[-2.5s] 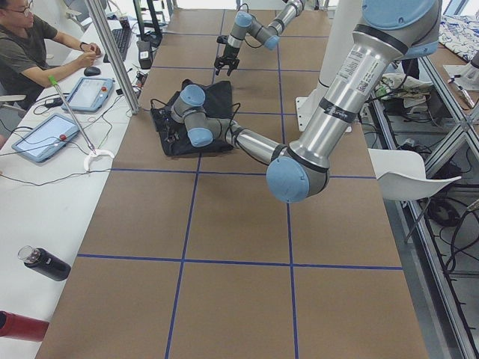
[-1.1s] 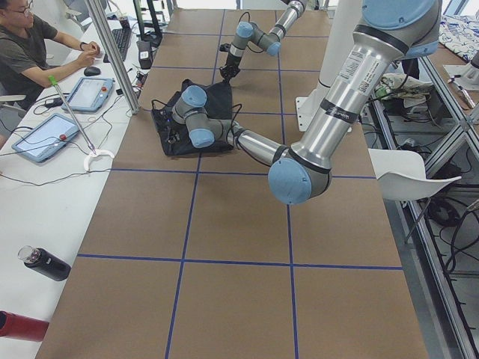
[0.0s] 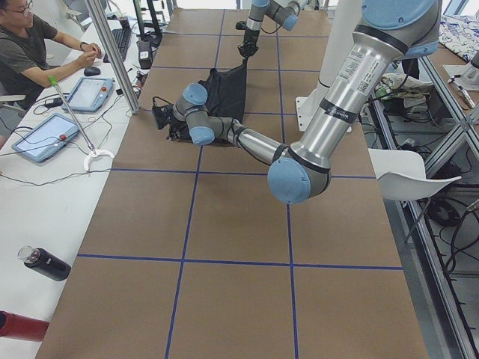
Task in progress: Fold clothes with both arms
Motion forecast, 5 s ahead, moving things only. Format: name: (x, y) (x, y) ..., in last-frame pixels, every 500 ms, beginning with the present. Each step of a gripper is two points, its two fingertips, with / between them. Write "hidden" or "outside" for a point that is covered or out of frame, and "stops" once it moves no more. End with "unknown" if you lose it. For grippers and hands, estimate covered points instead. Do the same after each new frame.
black garment: (216, 107) (228, 108) (240, 109) (246, 109) (246, 109) (246, 109) (245, 109) (240, 110) (226, 115) (219, 117) (219, 117)
robot's left gripper: (169, 138)/(165, 126) (169, 134)/(165, 122) (178, 126)/(174, 114) (211, 134)/(207, 124) (230, 141)/(226, 132) (233, 146)/(229, 137) (228, 143)/(227, 138) (213, 136)/(213, 136) (182, 127)/(182, 127) (171, 130)/(171, 120) (188, 136)/(189, 119)
robot's right gripper: (248, 65)/(248, 65) (288, 76)/(288, 76) (283, 77)/(292, 74) (253, 67)/(266, 66) (237, 69)/(250, 68) (237, 70)/(250, 69) (237, 70)/(250, 69) (237, 70)/(250, 69) (237, 70)/(250, 69) (236, 71)/(249, 71) (245, 91)/(255, 88)

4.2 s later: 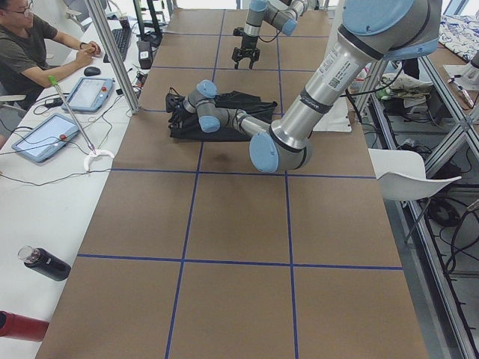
robot's left gripper: (172, 127)/(172, 123) (179, 134)/(179, 119) (192, 138)/(192, 121) (193, 141)/(194, 123) stops
robot's right gripper: (237, 70)/(250, 69) (238, 79)/(250, 78) (254, 99)/(259, 93) (264, 106)/(262, 101) (265, 111)/(262, 106) (263, 112)/(261, 108) (262, 108)/(262, 108) (262, 96)/(262, 96) (262, 91)/(262, 91) (262, 94)/(261, 90) (258, 96)/(260, 92)

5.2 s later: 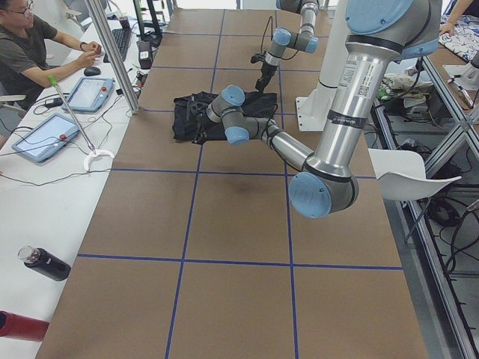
robot's left gripper: (194, 142)/(194, 125) (194, 141)/(194, 124) (194, 141)/(194, 123) (194, 141)/(194, 124) (194, 143)/(194, 125) (194, 143)/(194, 125) (194, 143)/(194, 125) (197, 141)/(195, 123) (229, 127)/(222, 110) (263, 133)/(253, 118) (279, 133)/(270, 122)
robot's right gripper: (257, 96)/(261, 93) (257, 95)/(262, 92) (261, 97)/(265, 95) (260, 97)/(264, 95) (257, 96)/(261, 94) (258, 97)/(261, 95) (259, 97)/(259, 97) (259, 93)/(260, 93) (262, 88)/(262, 88) stops

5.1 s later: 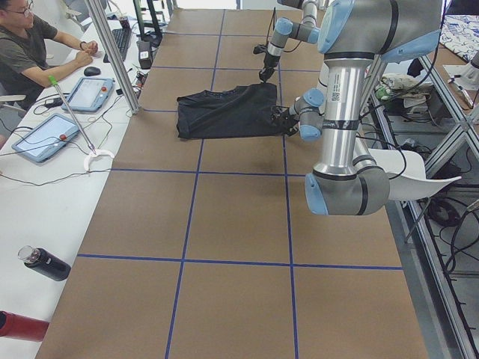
black garment: (229, 113) (229, 113) (229, 113) (229, 113) (229, 112) (228, 112) (228, 111) (227, 111) (223, 112) (219, 114) (215, 116)
robot's left gripper: (281, 134)/(272, 122) (283, 133)/(276, 124) (283, 132)/(276, 124) (280, 129)/(279, 127) (280, 123)/(280, 122) (285, 99)/(284, 98) (270, 85)/(269, 84) (245, 91)/(245, 91) (215, 103)/(215, 103) (182, 126)/(179, 121) (176, 131)/(168, 114)
robot's right gripper: (262, 87)/(262, 87) (262, 87)/(262, 87) (262, 87)/(262, 87) (262, 87)/(262, 87) (262, 86)/(262, 86) (267, 79)/(267, 78) (253, 71)/(254, 71) (234, 74)/(234, 74) (221, 81)/(221, 81) (196, 94)/(199, 93) (182, 84)/(194, 81)

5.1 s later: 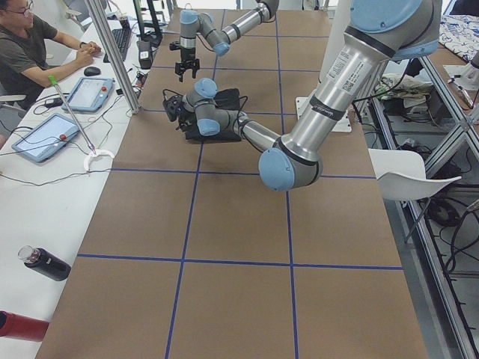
robot's left gripper: (177, 130)/(169, 112) (190, 132)/(189, 113) (191, 161)/(200, 143) (188, 211)/(204, 193) (195, 245)/(211, 224) (198, 249)/(212, 226) (195, 241)/(210, 218) (195, 238)/(210, 215) (198, 238)/(213, 216) (199, 235)/(214, 213) (199, 233)/(214, 211)
robot's right gripper: (182, 83)/(194, 80) (191, 71)/(200, 67) (205, 49)/(208, 41) (223, 31)/(223, 23) (237, 18)/(236, 11) (241, 17)/(239, 11) (239, 17)/(237, 11) (234, 15)/(233, 9) stops

